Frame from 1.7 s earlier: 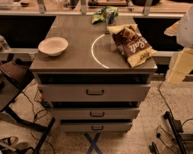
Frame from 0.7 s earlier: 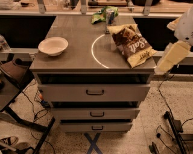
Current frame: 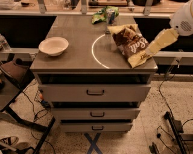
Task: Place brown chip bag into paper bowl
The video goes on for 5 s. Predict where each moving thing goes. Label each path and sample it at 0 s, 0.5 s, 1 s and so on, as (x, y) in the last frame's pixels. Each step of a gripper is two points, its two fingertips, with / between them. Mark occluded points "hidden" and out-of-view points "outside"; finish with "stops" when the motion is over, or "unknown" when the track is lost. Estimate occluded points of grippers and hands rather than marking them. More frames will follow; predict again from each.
brown chip bag: (131, 45) (131, 45) (131, 45) (131, 45) (131, 45) (131, 45) (131, 45) (130, 44) (129, 42) (127, 36) (125, 25)
robot gripper: (147, 53)/(170, 17) (145, 50)/(168, 19) (138, 48)/(161, 20) (131, 46)/(153, 22) (127, 47)/(148, 25) (127, 47)/(142, 29) (130, 45)/(136, 34) (131, 44)/(133, 38) (131, 42)/(133, 37) (131, 37)/(132, 32) (129, 26)/(130, 22)

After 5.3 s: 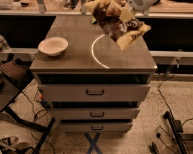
brown chip bag: (117, 21) (101, 19) (82, 20) (70, 23) (61, 26) (53, 29) (48, 32) (48, 33) (51, 37) (54, 40) (55, 42)
robot gripper: (122, 22)/(123, 18) (105, 19)/(107, 15) (87, 19)/(88, 15) (75, 21)/(76, 18) (66, 24)/(68, 21) (59, 28)/(60, 24) (54, 30)/(55, 26) (53, 32)/(55, 26) (51, 36)/(55, 25) (48, 41)/(55, 25) (47, 42)/(55, 25)

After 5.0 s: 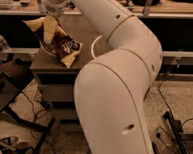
brown chip bag: (55, 42) (54, 41) (55, 42) (54, 35) (48, 26) (42, 20) (33, 17) (23, 22) (25, 32) (28, 39) (32, 42)
white paper bowl: (54, 46) (51, 46) (49, 45) (44, 46) (40, 49) (40, 49) (40, 49) (40, 49) hidden hidden hidden
robot gripper: (47, 42)/(55, 25) (49, 40)/(53, 27) (50, 36)/(52, 30) (49, 29)/(50, 25) (43, 19)/(44, 15) (37, 11)/(38, 8) (28, 7)/(29, 4) (17, 13)/(19, 10) (20, 23)/(21, 19) (23, 30)/(24, 27) (27, 33)/(28, 30)

